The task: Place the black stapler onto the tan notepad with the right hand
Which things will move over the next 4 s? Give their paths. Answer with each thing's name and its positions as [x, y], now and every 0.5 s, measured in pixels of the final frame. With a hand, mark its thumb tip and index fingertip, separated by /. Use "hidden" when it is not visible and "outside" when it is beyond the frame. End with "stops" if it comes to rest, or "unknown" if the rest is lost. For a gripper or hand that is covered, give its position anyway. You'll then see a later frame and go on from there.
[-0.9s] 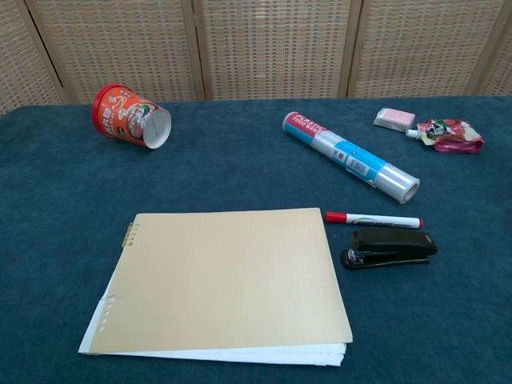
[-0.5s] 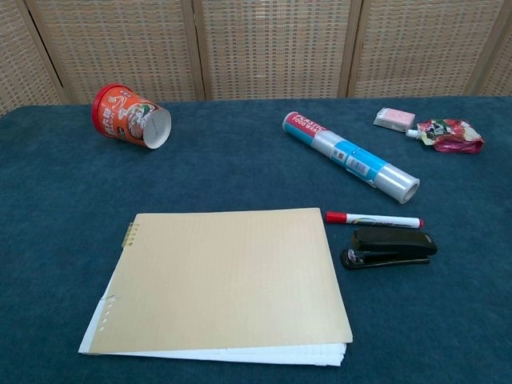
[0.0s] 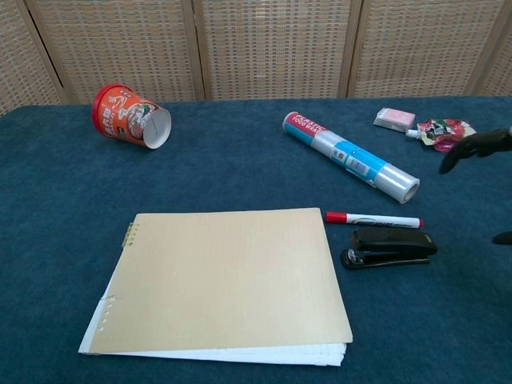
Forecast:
black stapler: [389, 248] [389, 248] [389, 248] [390, 249] [380, 237] [317, 199] [219, 253] [218, 282] [218, 282]
five-fingered robot hand: [494, 240]/[442, 172] [425, 254]/[393, 207] [397, 264]/[374, 226] [393, 267]/[375, 231] [380, 256]/[365, 219] [319, 218]/[302, 180] [230, 268]/[203, 235] [249, 304]/[167, 231] [361, 189]/[279, 111]

